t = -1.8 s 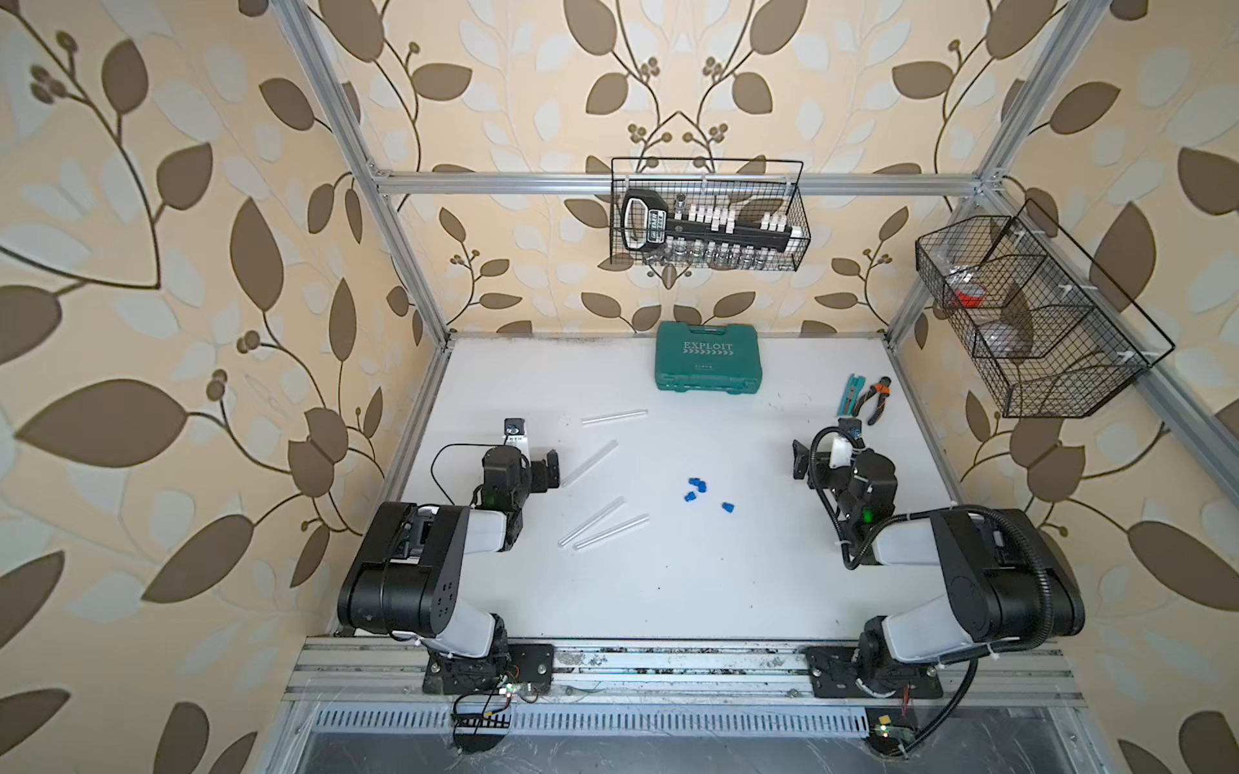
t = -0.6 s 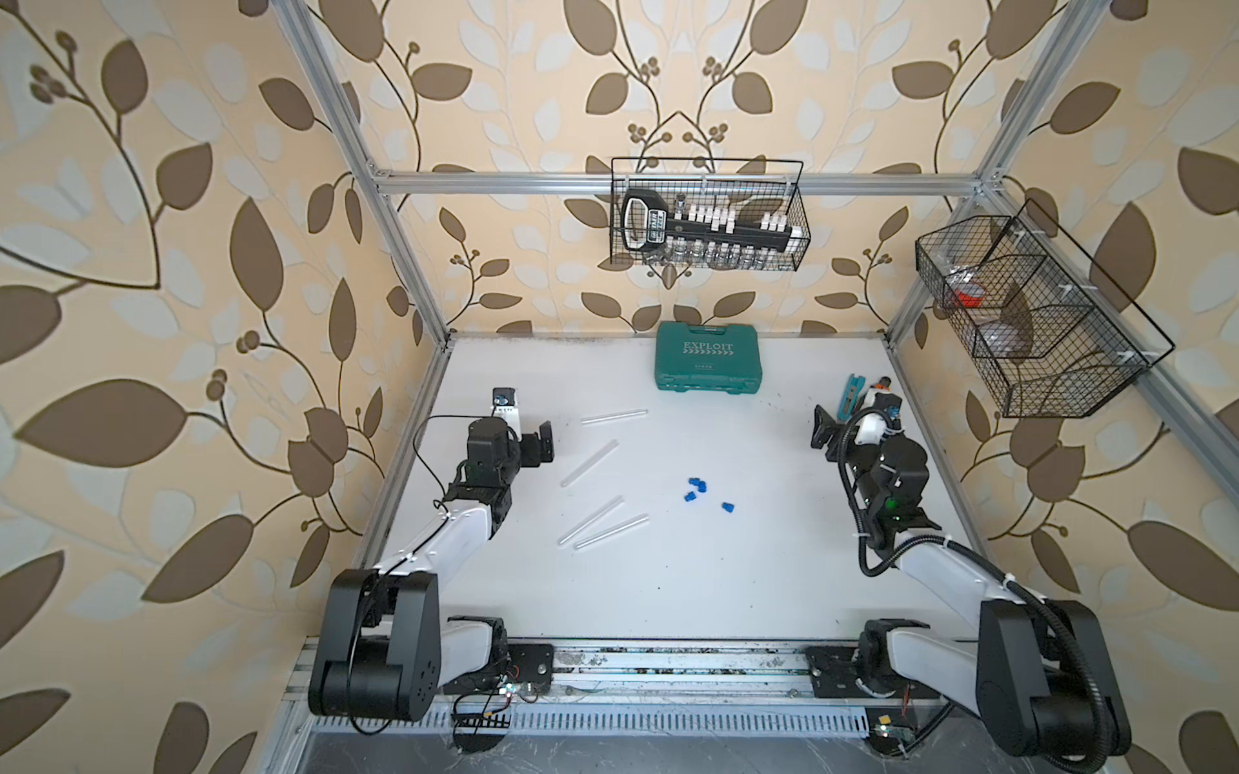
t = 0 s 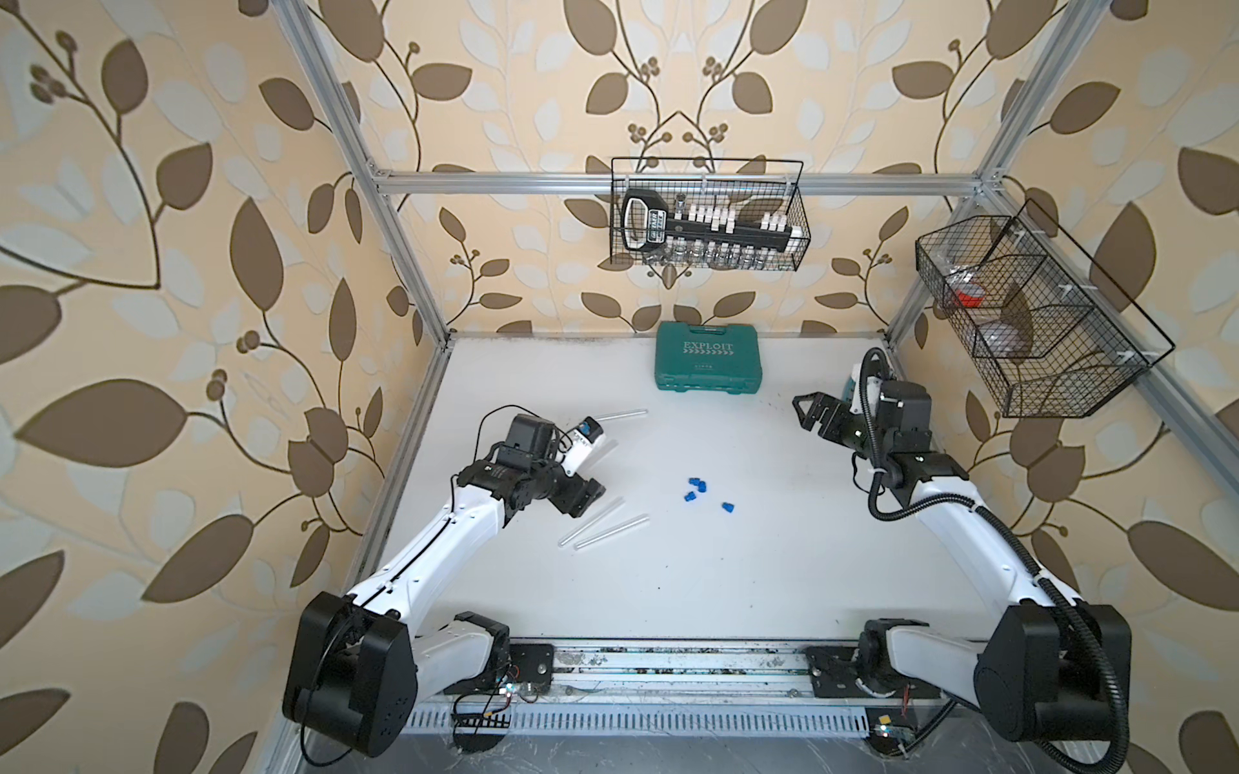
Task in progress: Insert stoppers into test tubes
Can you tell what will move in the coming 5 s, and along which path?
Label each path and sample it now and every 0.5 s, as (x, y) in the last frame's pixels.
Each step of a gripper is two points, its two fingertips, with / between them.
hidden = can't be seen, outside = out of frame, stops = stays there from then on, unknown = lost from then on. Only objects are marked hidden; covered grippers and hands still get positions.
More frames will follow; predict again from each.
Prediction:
clear test tube: (591, 522) (591, 522) (591, 522) (591, 522) (591, 522) (590, 522) (604, 504) (623, 493) (632, 494) stops
robot's left gripper: (573, 465)/(601, 490) (592, 489)/(608, 507) (595, 498)/(608, 512) (598, 508)/(607, 519) (595, 514)/(602, 523) (594, 518)/(598, 523) (611, 492)/(614, 497) (632, 491)/(635, 496) stops
robot's right gripper: (795, 401)/(833, 416) (780, 428)/(817, 442) (782, 429)/(819, 444) (782, 429)/(820, 444) (783, 429)/(821, 445) (783, 430)/(821, 445) (749, 444)/(780, 456) (678, 470)/(697, 475) (654, 480)/(669, 484) stops

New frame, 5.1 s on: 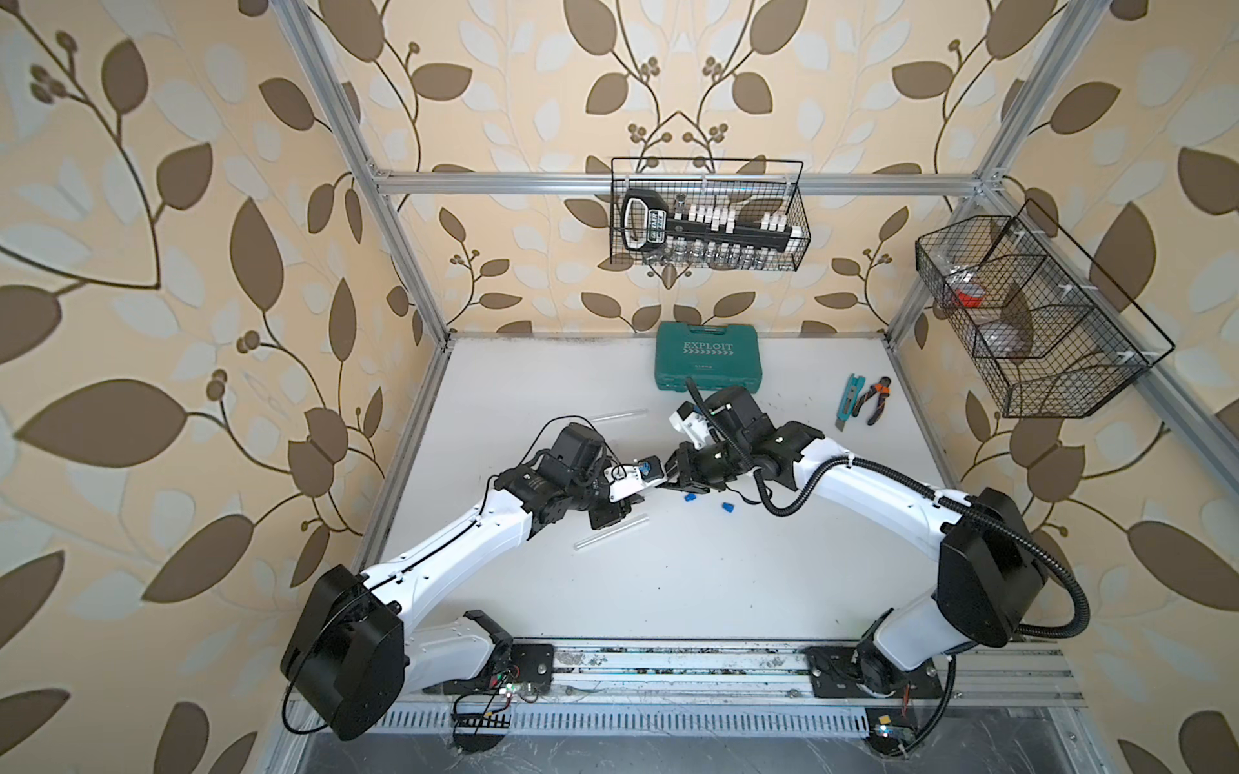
robot's left gripper: (639, 492)/(641, 498) (636, 480)/(642, 501) (632, 486)/(638, 503) (635, 489)/(637, 496) (630, 489)/(633, 496) (622, 478)/(626, 483) (627, 470)/(631, 475) stops
robot's right gripper: (654, 482)/(660, 484) (653, 483)/(656, 484) (660, 470)/(662, 471) (660, 472)/(662, 473) (687, 442)/(703, 443) (730, 499)/(748, 475) (732, 514)/(742, 495) (729, 513)/(736, 500) (727, 517)/(731, 506) (727, 514)/(729, 508) (725, 503)/(727, 500)

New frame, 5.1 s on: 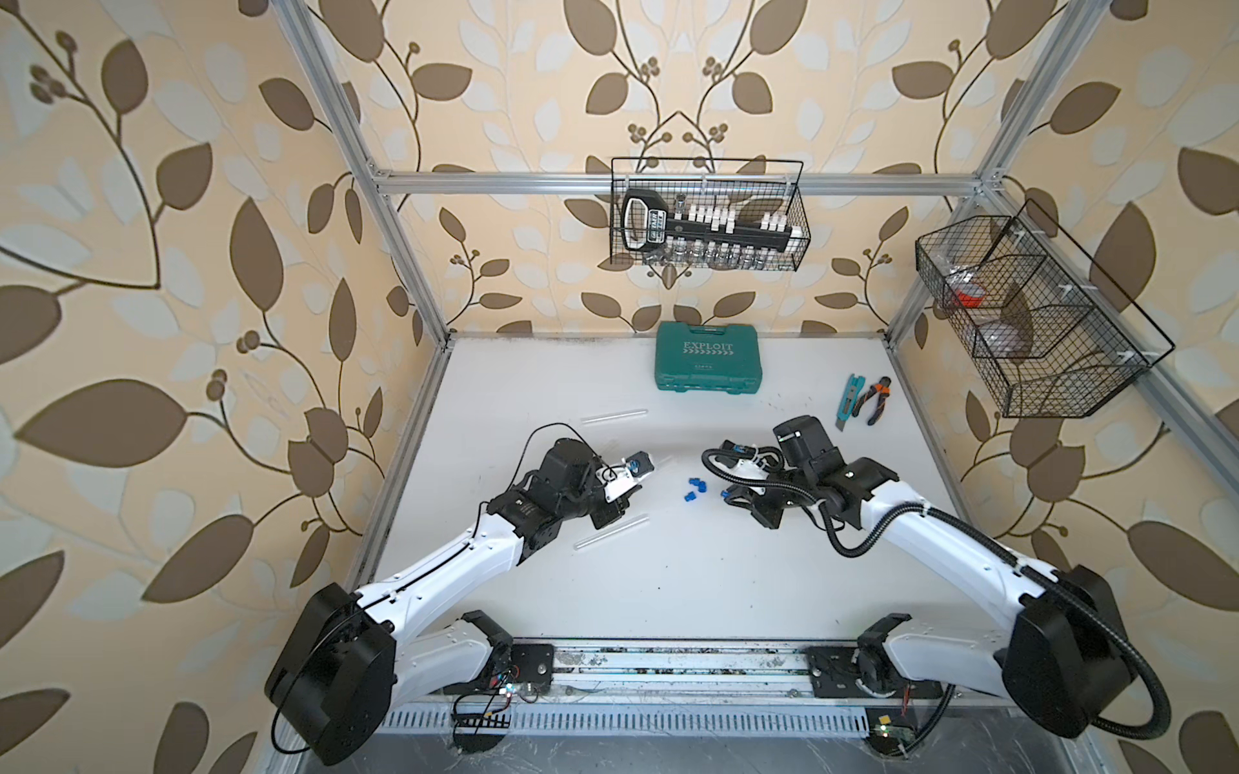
clear test tube: (633, 484) (635, 488) (637, 493) (639, 495) (642, 498) (644, 499) (646, 506) (651, 514) (669, 515) (677, 482) (676, 482)
blue stopper: (726, 495) (710, 498) (695, 500) (685, 502) (685, 506) (687, 509) (688, 515) (693, 523) (717, 513) (706, 443) (705, 443)
robot's left gripper: (636, 480)/(639, 486) (636, 490)/(636, 497) (636, 491)/(636, 498) (636, 489)/(637, 496) (637, 494)/(637, 500) (639, 491)/(638, 497) (643, 494)/(642, 501) (653, 512)/(652, 519) (674, 502)/(676, 510) (687, 471)/(691, 477) (695, 468)/(699, 474)
robot's right gripper: (727, 500)/(728, 496) (707, 504)/(708, 501) (688, 505)/(689, 503) (687, 509)/(688, 506) (686, 513)/(687, 511) (687, 514)/(688, 512) (688, 510)/(689, 508) (678, 519)/(683, 510) (725, 423)/(740, 412) (727, 428)/(728, 445) (710, 434)/(709, 446)

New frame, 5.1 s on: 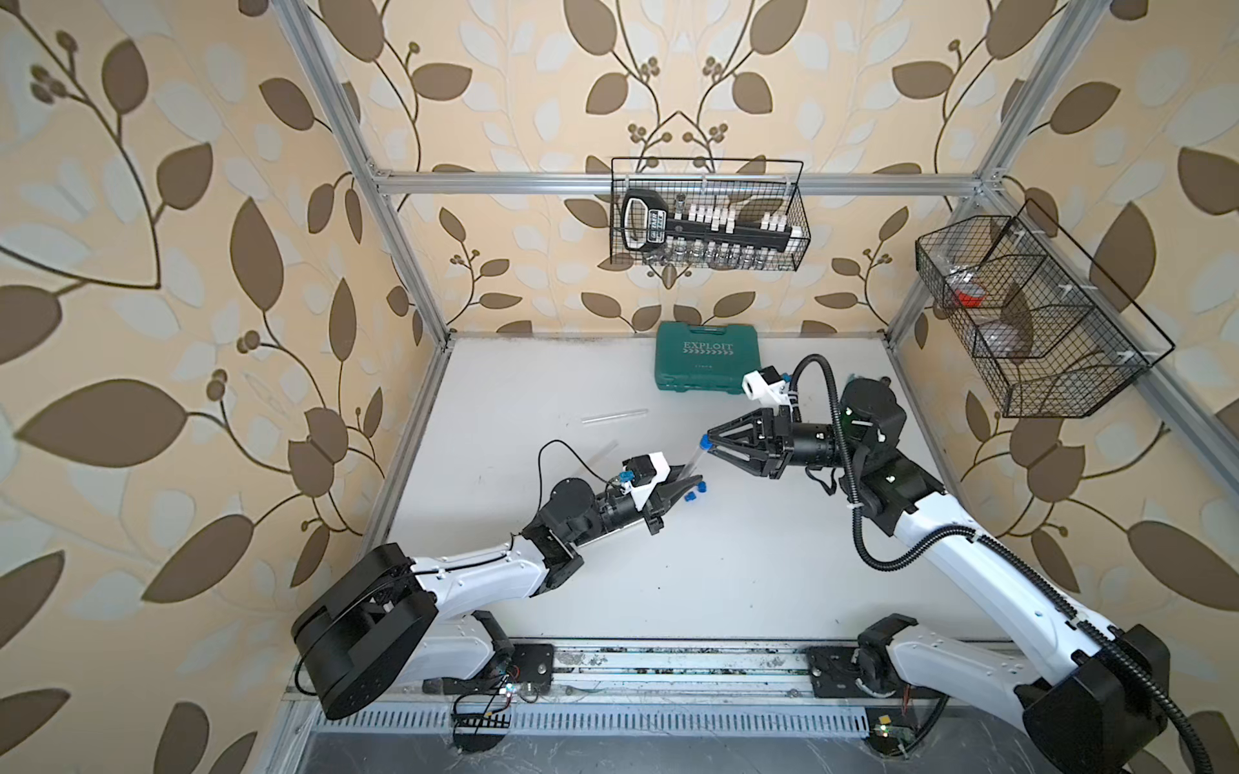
clear test tube: (676, 482) (676, 484) (676, 483) (678, 481) (679, 480) (678, 481) (674, 477) (665, 476) (654, 480) (662, 464) (664, 457)
robot's left gripper: (696, 467)/(699, 474) (697, 470)/(701, 477) (699, 472)/(702, 479) (701, 469)/(704, 476) (704, 468)/(707, 475) (702, 470)/(705, 477) (696, 475)/(699, 482) (675, 473)/(679, 480) (648, 483)/(652, 489) (663, 464)/(666, 469) (656, 470)/(660, 474)
robot's right gripper: (709, 435)/(707, 446) (706, 438)/(704, 447) (707, 440)/(705, 448) (709, 439)/(707, 445) (710, 436)/(708, 441) (708, 440)/(707, 444) (706, 445)/(705, 450) (743, 416)/(740, 420) (762, 429)/(778, 439) (766, 438)/(784, 448) (765, 440)/(784, 450)

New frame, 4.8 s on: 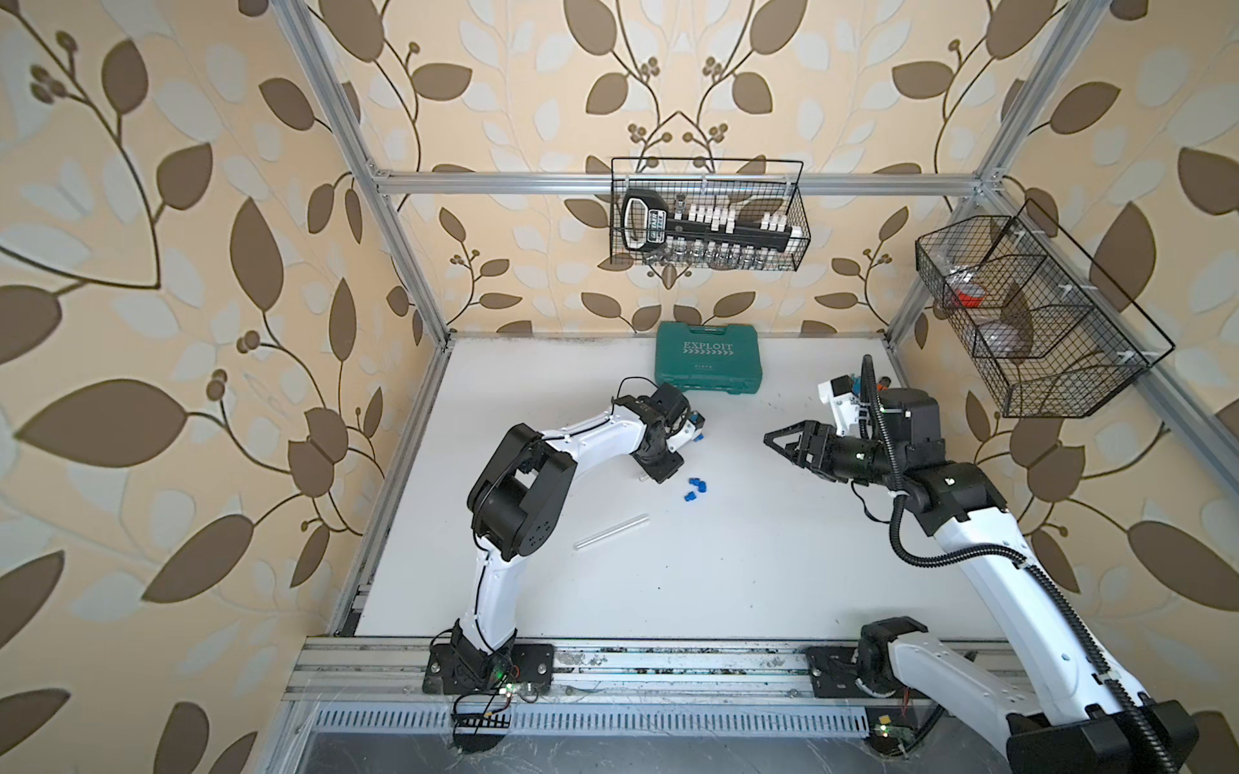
clear test tube: (612, 532) (612, 532) (612, 532) (612, 532) (612, 532) (612, 532) (612, 532) (612, 532) (614, 526) (628, 510) (645, 509)
robot's left gripper: (661, 466)/(664, 470) (656, 465)/(659, 469) (653, 461)/(660, 468) (654, 451)/(664, 461) (636, 477)/(642, 493) (610, 518)/(616, 537) (606, 527)/(612, 546) (606, 529)/(610, 541) (608, 529)/(611, 534) (635, 507)/(637, 512) (656, 507)/(658, 513)
robot's right gripper: (766, 438)/(784, 448) (765, 442)/(783, 452) (765, 444)/(783, 454) (765, 445)/(783, 456) (763, 446)/(782, 455) (761, 447)/(780, 456) (760, 447)/(779, 456) (759, 450)/(777, 459) (759, 451)/(777, 460) (745, 466)/(761, 475) (695, 496)/(712, 503)

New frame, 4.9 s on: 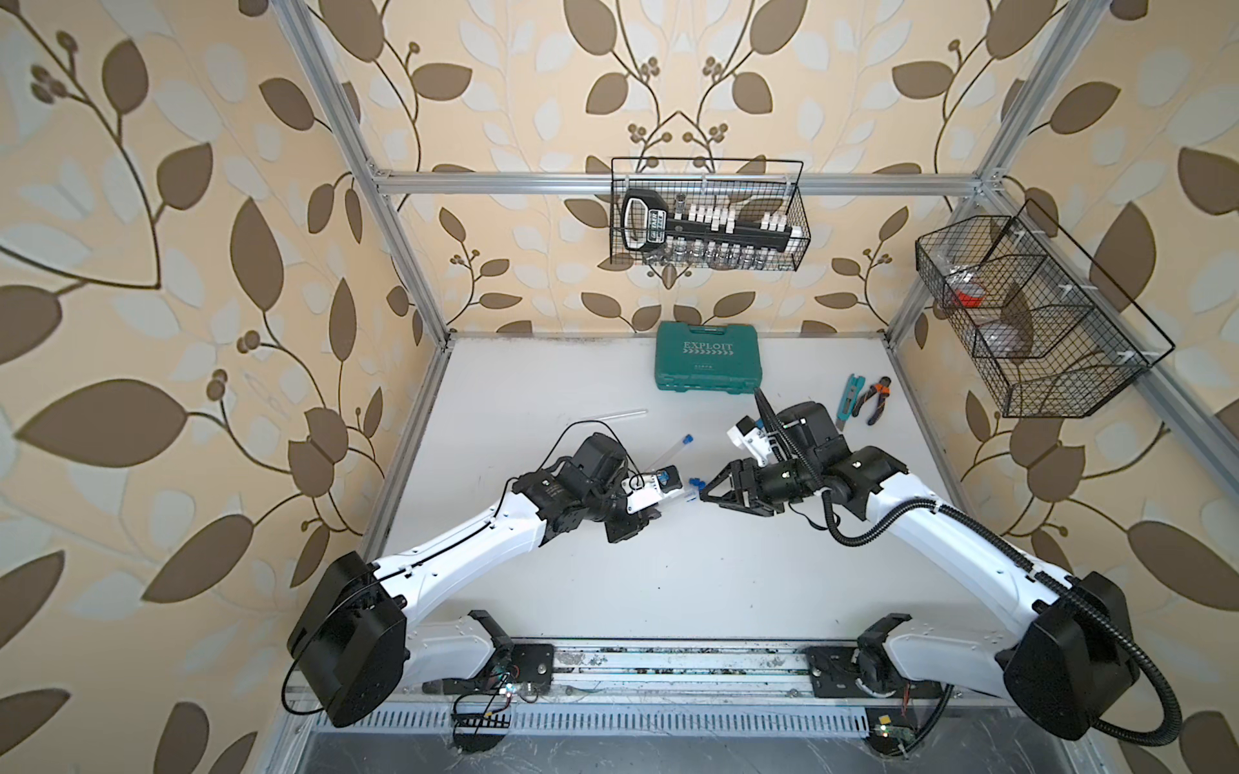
clear test tube: (645, 509) (648, 511) (648, 512) (648, 513) (646, 514) (645, 515) (642, 513) (624, 500) (598, 484) stops
robot's left gripper: (655, 507)/(656, 513) (658, 509)/(659, 515) (659, 512)/(660, 518) (657, 510)/(658, 516) (652, 506)/(656, 524) (652, 506)/(655, 517) (653, 509)/(654, 516) (642, 502)/(645, 509) (602, 472)/(607, 476) stops
robot's right gripper: (702, 495)/(719, 503) (683, 505)/(695, 511) (681, 504)/(688, 508) (681, 505)/(686, 507) (681, 506)/(684, 507) (677, 505)/(680, 506) (676, 503)/(680, 505) (699, 468)/(715, 467) (718, 510)/(721, 482) (705, 510)/(701, 492) (698, 507)/(694, 491)

